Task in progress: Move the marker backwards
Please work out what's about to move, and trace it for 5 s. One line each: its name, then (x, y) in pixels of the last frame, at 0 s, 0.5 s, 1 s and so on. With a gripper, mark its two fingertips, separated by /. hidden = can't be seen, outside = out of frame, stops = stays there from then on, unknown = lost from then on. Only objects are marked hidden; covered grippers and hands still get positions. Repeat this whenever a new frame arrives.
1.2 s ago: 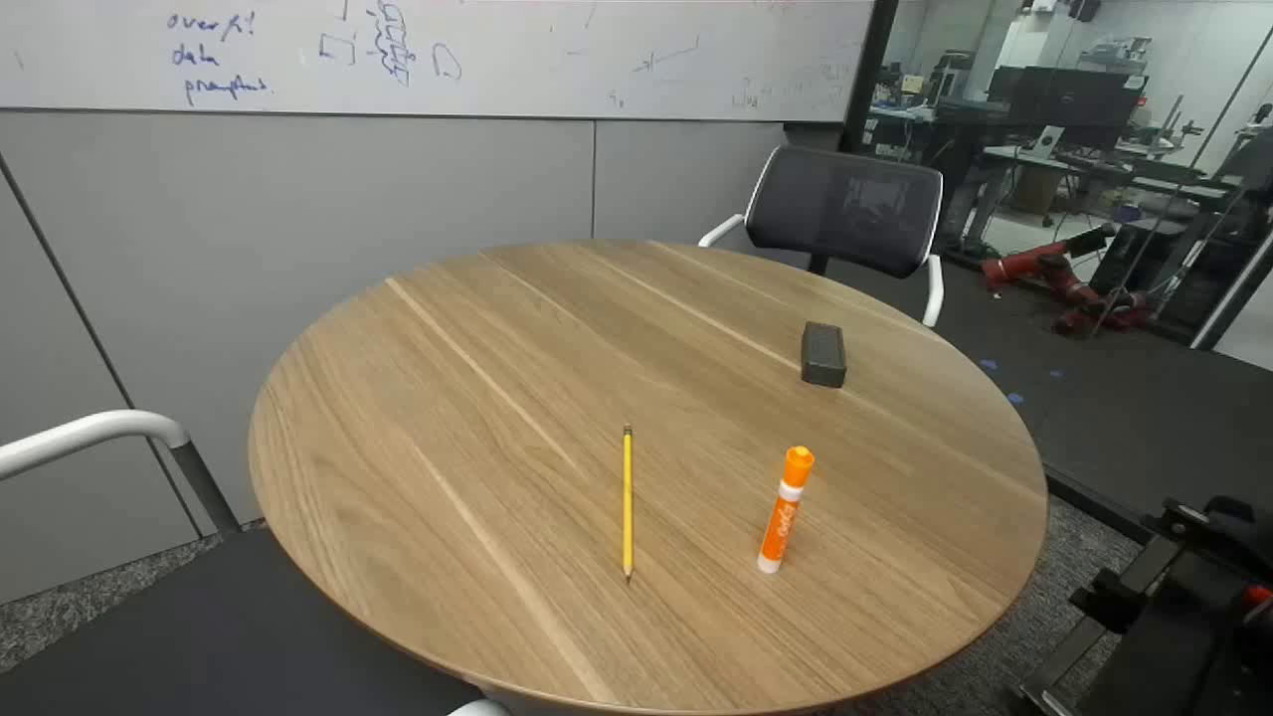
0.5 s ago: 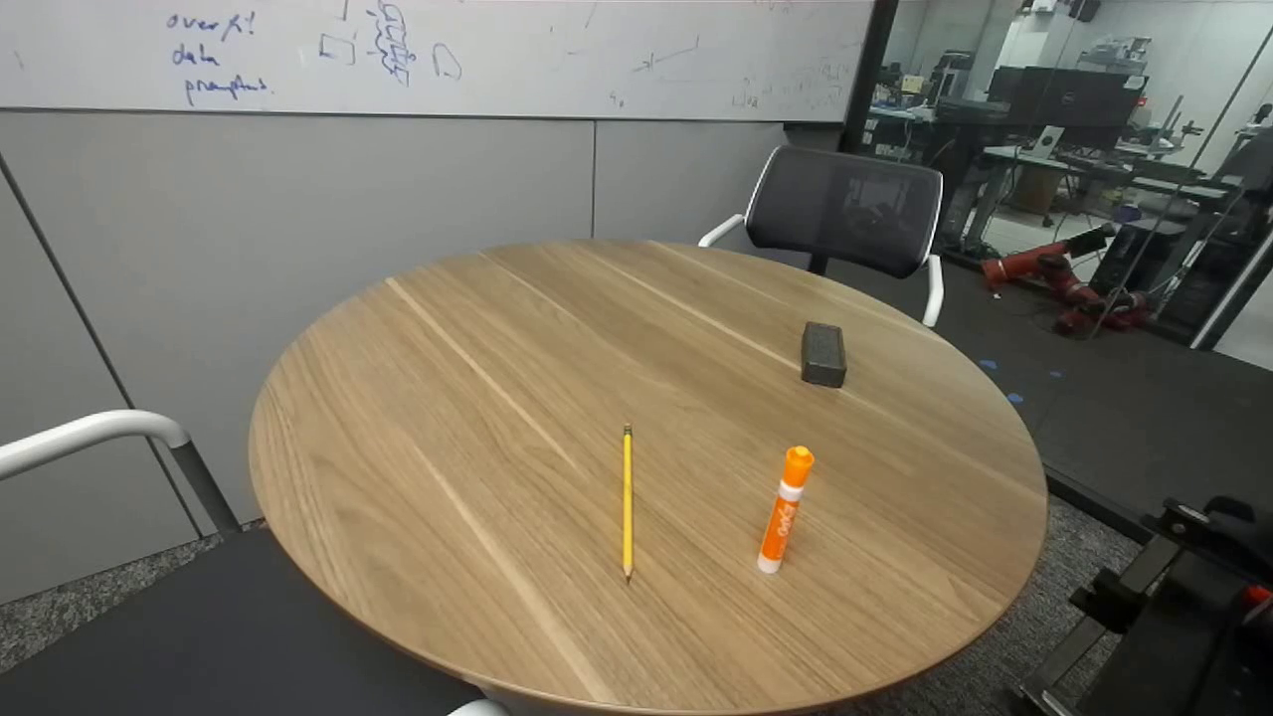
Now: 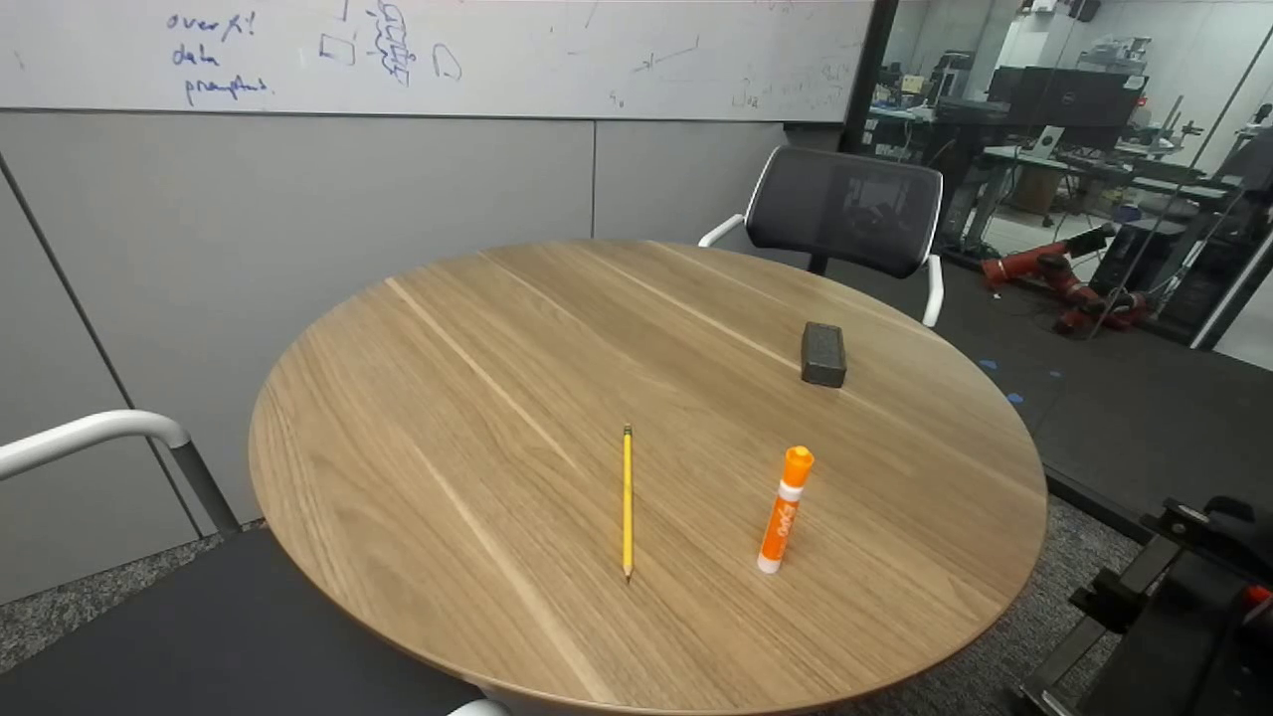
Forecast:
orange marker: (786, 509) (786, 509) (786, 509) (786, 509) (786, 509) (772, 426) (756, 329) (780, 268) (742, 306) (712, 326) (705, 324)
gripper: outside (1037, 153)/(957, 188) (903, 392)/(806, 432) (863, 448)/(768, 480) (815, 490)/(761, 509) (779, 483)/(758, 490) (757, 337)/(736, 337) (787, 268)/(770, 265) (744, 318)/(728, 315) (718, 327)/(704, 324) (728, 321)/(683, 315)

